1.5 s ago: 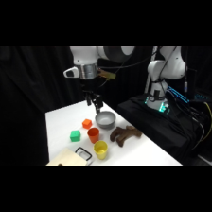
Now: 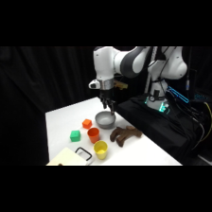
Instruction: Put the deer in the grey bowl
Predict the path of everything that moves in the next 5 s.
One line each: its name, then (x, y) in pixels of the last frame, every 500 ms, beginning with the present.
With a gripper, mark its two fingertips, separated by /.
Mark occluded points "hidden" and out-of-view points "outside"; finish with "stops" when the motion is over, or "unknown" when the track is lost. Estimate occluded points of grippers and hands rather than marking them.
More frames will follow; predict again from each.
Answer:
brown plush deer: (125, 135) (125, 135) (125, 135) (125, 135) (125, 135) (125, 135) (125, 135) (123, 134) (119, 125) (108, 114) (104, 113)
gripper: (105, 108)/(113, 114) (112, 112)/(119, 118) (119, 116)/(126, 123) (121, 120)/(129, 128) (123, 125)/(131, 133) (126, 129)/(133, 136) (127, 132)/(129, 135) (126, 132)/(128, 133) (123, 123)/(124, 124) (112, 113)/(113, 114) (106, 109)/(107, 110)

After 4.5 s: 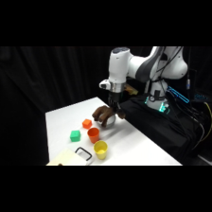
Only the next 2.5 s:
brown plush deer: (108, 114) (104, 113) (100, 112) (102, 114) (105, 115) (105, 116)
gripper: (113, 113)/(114, 114) (107, 109)/(107, 110) (105, 110)/(105, 111) (107, 113)/(107, 114) (108, 111)/(111, 116) (107, 108)/(111, 115)

